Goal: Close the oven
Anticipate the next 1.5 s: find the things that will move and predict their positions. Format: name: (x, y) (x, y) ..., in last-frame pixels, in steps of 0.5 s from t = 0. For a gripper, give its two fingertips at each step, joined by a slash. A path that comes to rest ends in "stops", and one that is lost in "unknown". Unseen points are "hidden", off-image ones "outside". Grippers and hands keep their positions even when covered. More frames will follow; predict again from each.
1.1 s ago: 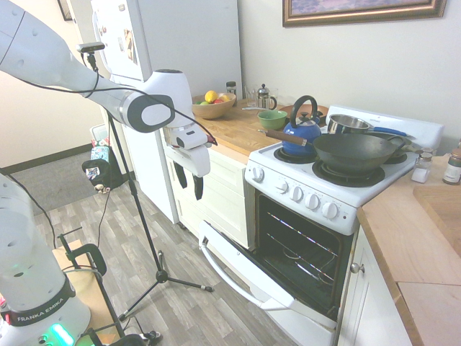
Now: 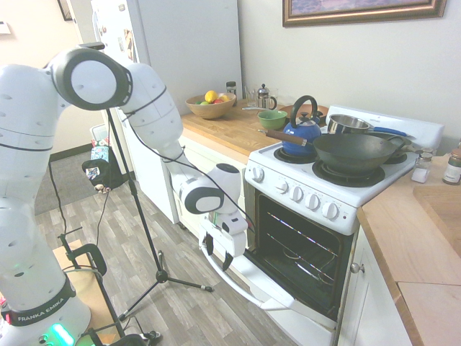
white oven door: (260, 278) (266, 274) (279, 268) (287, 265)
gripper: (225, 268)/(211, 254) (239, 277)/(225, 264) (248, 245)/(234, 235) (264, 213)/(251, 205)

